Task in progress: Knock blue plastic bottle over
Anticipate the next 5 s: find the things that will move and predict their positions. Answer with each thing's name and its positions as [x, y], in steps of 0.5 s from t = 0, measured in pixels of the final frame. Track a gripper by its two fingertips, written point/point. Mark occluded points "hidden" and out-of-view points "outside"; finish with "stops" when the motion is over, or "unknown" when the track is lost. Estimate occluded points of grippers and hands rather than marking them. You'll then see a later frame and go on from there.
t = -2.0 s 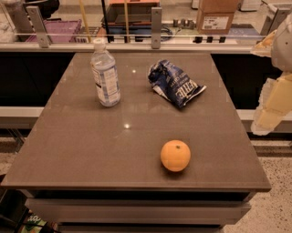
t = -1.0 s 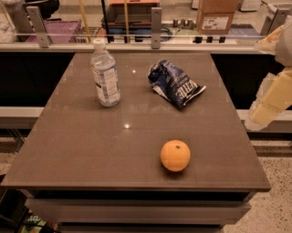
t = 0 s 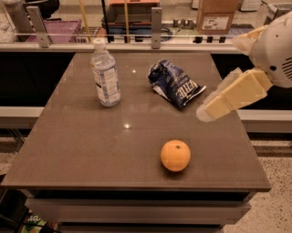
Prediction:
robot gripper with cream fingers: [202, 116]/[233, 41] [172, 108]/[216, 44] [161, 102]/[213, 44] [147, 99]/[197, 46] [128, 96]/[177, 49] [122, 90]/[171, 48] [115, 83]/[164, 46] [102, 76]/[149, 46] [86, 75]/[134, 47] [76, 79]/[127, 52] [67, 82]/[121, 56]

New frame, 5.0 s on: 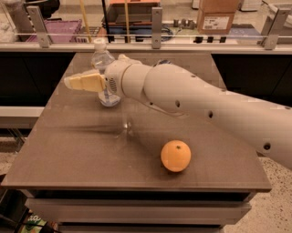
clear plastic bottle with blue label: [105, 76] [99, 77] [95, 77] [95, 77] [95, 76] [103, 71] [112, 63] [114, 61] [115, 67] [115, 75] [113, 80]
robot gripper with cream fingers: [67, 82]/[121, 56] [75, 76]/[103, 61] [78, 71]/[96, 62] [79, 70]/[95, 62] [79, 70]/[95, 62] [87, 65]/[103, 57] [96, 59]/[111, 50] [97, 57]/[112, 47] [96, 63]/[111, 52] [93, 72]/[107, 60] [91, 76]/[104, 64]

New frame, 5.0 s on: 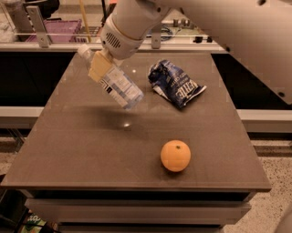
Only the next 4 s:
clear plastic bottle with blue label: [113, 80] [112, 84] [111, 89] [110, 95] [108, 100] [105, 103] [104, 103] [102, 105] [101, 106]
robot gripper with cream fingers: [91, 76]/[104, 64] [91, 81]/[104, 69] [91, 87]/[103, 74] [90, 95]/[101, 81] [88, 101]/[97, 87] [85, 103]/[94, 90] [84, 104]/[94, 91] [79, 108]/[96, 87] [73, 114]/[101, 82]

